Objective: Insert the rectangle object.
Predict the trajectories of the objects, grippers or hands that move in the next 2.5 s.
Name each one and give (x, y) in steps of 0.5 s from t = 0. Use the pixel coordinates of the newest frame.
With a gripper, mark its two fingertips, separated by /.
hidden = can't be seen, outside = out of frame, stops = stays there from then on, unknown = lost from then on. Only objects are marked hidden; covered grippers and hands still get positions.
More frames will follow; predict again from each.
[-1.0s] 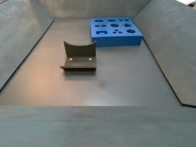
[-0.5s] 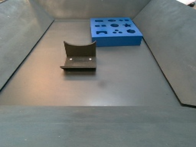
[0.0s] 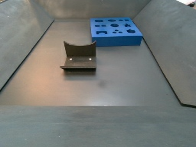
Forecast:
light blue rectangular peg: hidden hidden hidden (104, 1) (104, 3) (103, 7)
robot gripper: outside outside outside outside (105, 1)/(104, 0) (104, 6)/(103, 4)

